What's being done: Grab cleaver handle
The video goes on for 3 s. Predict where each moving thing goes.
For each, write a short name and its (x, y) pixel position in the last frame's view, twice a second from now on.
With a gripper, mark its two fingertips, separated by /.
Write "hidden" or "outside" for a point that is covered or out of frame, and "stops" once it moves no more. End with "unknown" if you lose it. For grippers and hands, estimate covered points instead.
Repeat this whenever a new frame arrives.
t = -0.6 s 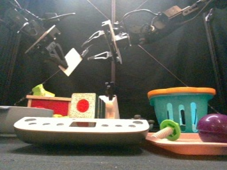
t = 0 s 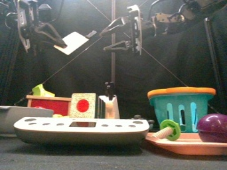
toy cleaver with black handle: (74, 42) (77, 37) (79, 32) (80, 29) (80, 30) stops
left gripper: (66, 47)/(65, 45) (68, 38)/(67, 37) (71, 28)/(69, 29) (72, 22)/(71, 24) stops
right gripper: (100, 35)/(104, 49) (102, 38)/(105, 49) (104, 41)/(107, 48) (103, 43)/(104, 49) (96, 43)/(97, 53) (94, 41)/(93, 52) (93, 44)/(94, 49)

